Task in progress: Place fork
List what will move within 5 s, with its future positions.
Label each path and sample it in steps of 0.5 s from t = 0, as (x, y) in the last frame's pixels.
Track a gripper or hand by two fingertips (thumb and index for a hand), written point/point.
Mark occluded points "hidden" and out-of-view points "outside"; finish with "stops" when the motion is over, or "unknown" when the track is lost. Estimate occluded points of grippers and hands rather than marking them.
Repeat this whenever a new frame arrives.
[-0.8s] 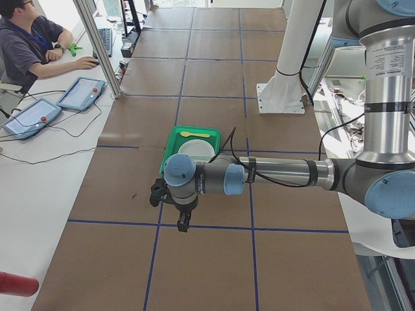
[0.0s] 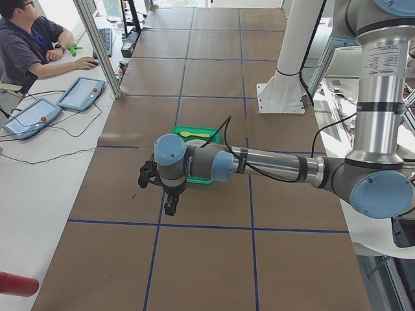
black robot gripper: (169, 216)/(170, 213) (176, 182)/(177, 178) (182, 160)/(183, 156) (186, 161)/(187, 157) (188, 162)/(189, 159) (189, 162)/(190, 158) (190, 161)/(190, 158) (191, 160)/(191, 157) (191, 156)/(191, 153) (190, 156)/(190, 154) (188, 162)/(188, 160)
human hand on the left: (47, 54)/(48, 61) (47, 54)/(48, 61) (47, 54)/(48, 61) (47, 54)/(48, 61) (47, 54)/(48, 61) (45, 41)/(44, 44) (41, 26)/(40, 24) (38, 10)/(36, 5) stops

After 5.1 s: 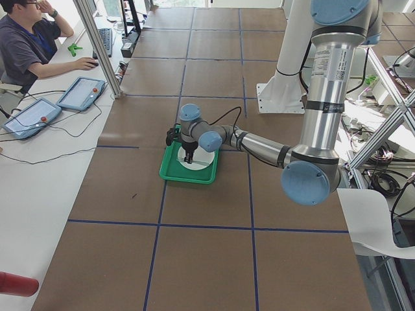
pale green plastic fork: (194, 162) (192, 168) (189, 173) (189, 174) (189, 175) hidden hidden hidden hidden hidden hidden
black robot gripper: (188, 163)/(188, 161) (186, 169)/(186, 166) (183, 175)/(184, 172) (182, 175)/(182, 171) (180, 175)/(180, 171) (175, 194)/(176, 191) (170, 216)/(171, 213) (172, 229)/(173, 225) (178, 236)/(179, 232) (183, 242)/(184, 238) (183, 242)/(184, 238)

